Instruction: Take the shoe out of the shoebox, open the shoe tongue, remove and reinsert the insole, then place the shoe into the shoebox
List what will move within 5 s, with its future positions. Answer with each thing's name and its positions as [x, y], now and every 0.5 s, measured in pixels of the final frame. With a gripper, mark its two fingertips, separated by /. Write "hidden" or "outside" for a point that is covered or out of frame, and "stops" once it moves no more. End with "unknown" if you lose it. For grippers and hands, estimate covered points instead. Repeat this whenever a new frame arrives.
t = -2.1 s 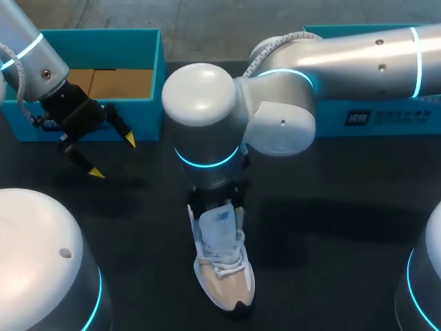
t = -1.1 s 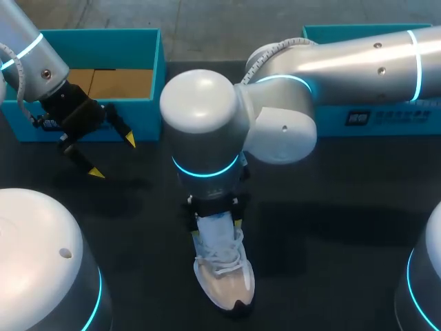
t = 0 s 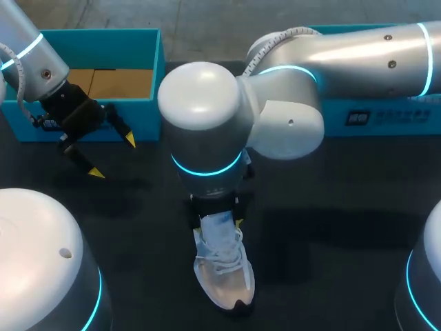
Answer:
robot's right gripper: [203, 229]/[233, 222] [203, 224]/[234, 217] [202, 227]/[235, 218] [204, 235]/[229, 227] [208, 237]/[224, 231] [214, 230]/[223, 227] [216, 229]/[222, 227] [211, 238]/[218, 237] [210, 241]/[216, 240] [213, 235]/[219, 234] [213, 224]/[222, 222]

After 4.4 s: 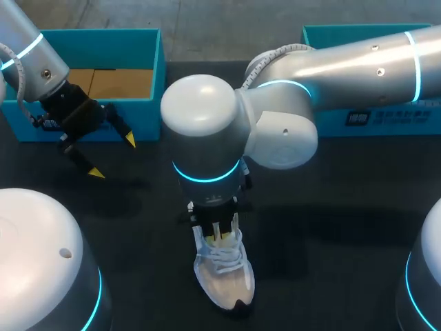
robot's right gripper: [214, 237]/[219, 236] [214, 226]/[224, 224] [211, 223]/[222, 221] [205, 212]/[217, 209] [199, 205]/[222, 193] [191, 197]/[220, 169] [198, 195]/[223, 165] [196, 192]/[204, 155] [200, 192]/[195, 157] [206, 192]/[201, 160] [208, 195]/[203, 164]

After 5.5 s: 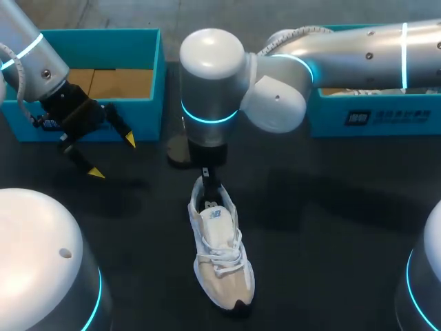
white and beige sneaker: [222, 243] [222, 243] [222, 244] [221, 245] [222, 239] [242, 211] [270, 173] [279, 171] [294, 158] [320, 129] [339, 105]
robot's left gripper: [131, 147]/[104, 175] [131, 147]/[104, 175] [131, 147]/[104, 175] [131, 147]/[104, 175] [131, 147]/[104, 175] [131, 147]/[104, 175] [131, 147]/[104, 175] [131, 147]/[104, 175] [124, 140]/[98, 168] [102, 126]/[88, 155] [75, 116]/[75, 145]
robot's right gripper: [210, 198]/[205, 168] [209, 201]/[204, 171] [209, 197]/[206, 181] [209, 195]/[209, 190] [213, 187]/[212, 181] [237, 153]/[237, 147] [259, 117]/[257, 111] [263, 118]/[262, 112] [280, 104]/[279, 98] [315, 73]/[315, 68] [335, 54]/[335, 49]

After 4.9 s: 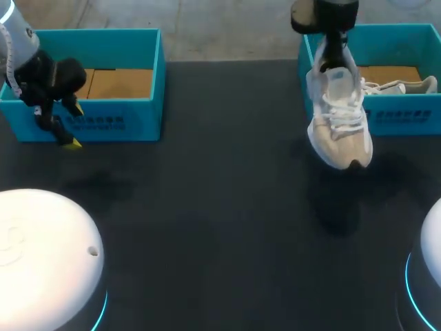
white and beige sneaker: [339, 107] [340, 98] [343, 88] [351, 66] [369, 57] [387, 50] [399, 44] [402, 41] [409, 34] [410, 27] [404, 21]
robot's left gripper: [77, 117]/[76, 145] [74, 117]/[74, 147] [60, 112]/[74, 134] [34, 108]/[63, 120] [22, 108]/[54, 119] [10, 107]/[42, 116] outside/[28, 111] stops
robot's right gripper: [332, 58]/[331, 52] [335, 54]/[334, 48] [351, 43]/[352, 38] [373, 26]/[376, 22] [384, 19]/[386, 14] [401, 13]/[402, 8] [404, 6]/[405, 2] [405, 4]/outside outside outside outside

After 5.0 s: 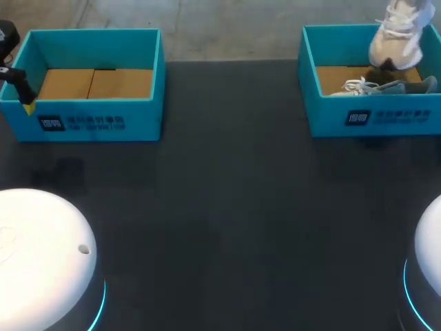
white and beige sneaker: [404, 21] [398, 10] [396, 9] [390, 8] [387, 10] [384, 11] [377, 17] [377, 26] [379, 31] [380, 35] [381, 41]
robot's right gripper: outside outside outside outside outside [440, 5]/outside [430, 14]/[436, 13] [428, 27]/[435, 26] [427, 34]/[433, 33] [427, 34]/[434, 33] [431, 40]/[437, 39]

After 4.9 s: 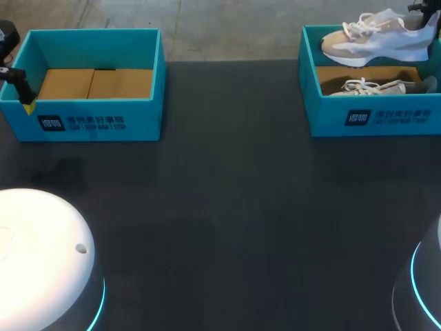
white and beige sneaker: [382, 39] [378, 46] [378, 50] [378, 54] [376, 53] [374, 50] [372, 54] [371, 61] [370, 67] stops
robot's right gripper: [431, 38]/[437, 37] [427, 43]/[433, 42] [427, 49]/[433, 48] [426, 53]/[432, 52] [423, 51]/[429, 50] [422, 48]/[428, 48] [420, 52]/[426, 51] [417, 61]/[423, 60] [416, 66]/[421, 65] [414, 69]/[419, 68] [411, 68]/[422, 67]

